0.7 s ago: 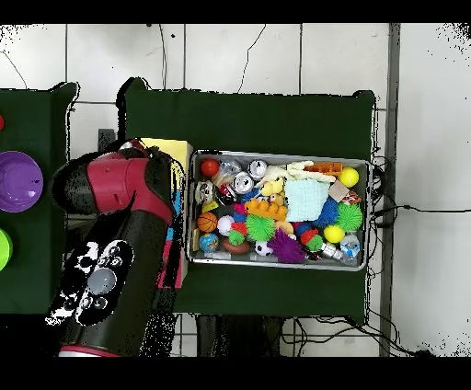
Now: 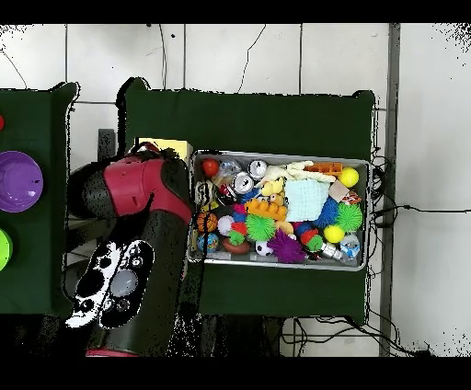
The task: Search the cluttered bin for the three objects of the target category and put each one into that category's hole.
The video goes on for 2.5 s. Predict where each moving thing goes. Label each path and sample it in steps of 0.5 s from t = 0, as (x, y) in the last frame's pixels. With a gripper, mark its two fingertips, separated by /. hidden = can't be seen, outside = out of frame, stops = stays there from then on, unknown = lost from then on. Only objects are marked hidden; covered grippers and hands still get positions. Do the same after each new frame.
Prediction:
gripper: (182, 152)/(182, 152) (175, 151)/(175, 151) (166, 164)/(166, 164) (167, 169)/(167, 169) (164, 167)/(164, 167) (164, 167)/(164, 167)

